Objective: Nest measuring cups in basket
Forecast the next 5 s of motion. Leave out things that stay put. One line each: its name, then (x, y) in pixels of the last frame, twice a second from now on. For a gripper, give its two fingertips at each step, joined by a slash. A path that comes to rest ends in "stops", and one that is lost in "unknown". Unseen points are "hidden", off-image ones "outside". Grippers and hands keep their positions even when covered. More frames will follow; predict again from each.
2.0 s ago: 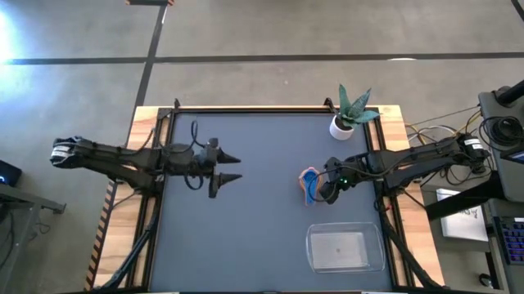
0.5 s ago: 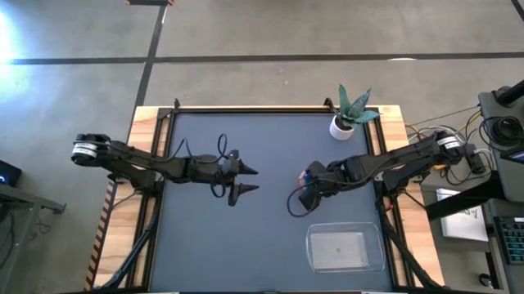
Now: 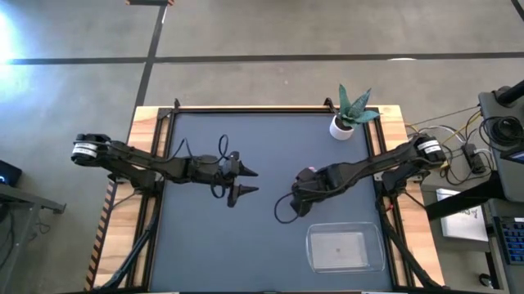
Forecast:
robot's right gripper: (303, 201)/(312, 193) (306, 196)/(322, 187) (305, 195)/(321, 186) (302, 197)/(319, 188) (300, 192)/(316, 185) (302, 194)/(318, 185) (302, 200)/(316, 189) (301, 200)/(312, 190) (305, 198)/(310, 193) (307, 197)/(311, 194) (312, 199)/(316, 195)

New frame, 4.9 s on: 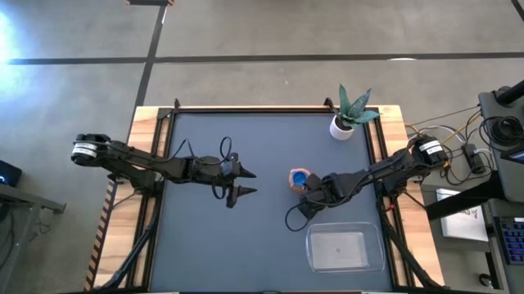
stack of colorful measuring cups: (305, 183) (309, 189) (313, 195) (326, 222) (341, 242) (343, 239) (346, 236) (347, 235) (340, 238) (334, 243) (332, 244)
robot's right gripper: (311, 198)/(314, 195) (317, 205)/(321, 201) (321, 208)/(324, 204) (340, 235)/(342, 229) (356, 258)/(357, 251) (359, 257)/(359, 251) (364, 247)/(363, 240) (364, 243)/(364, 237) (357, 246)/(356, 240) (351, 249)/(350, 244) (350, 253)/(348, 243)

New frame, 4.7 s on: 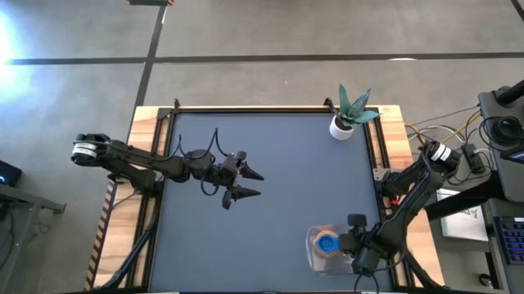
robot's left gripper: (264, 180)/(261, 192) (264, 180)/(261, 192) (256, 175)/(252, 188) (214, 153)/(210, 168) (192, 147)/(192, 147) (200, 160)/(200, 160) (201, 166)/(201, 166) (195, 163)/(195, 163) (204, 170)/(204, 170) stops
robot's right gripper: (350, 251)/(349, 245) (351, 256)/(349, 242) (353, 255)/(350, 242) (347, 214)/(346, 212) (366, 184)/(366, 184) (373, 183)/(373, 183) (358, 204)/(358, 204) (350, 207)/(350, 207) (349, 211)/(349, 211) (345, 205)/(345, 205) (345, 205)/(345, 205)

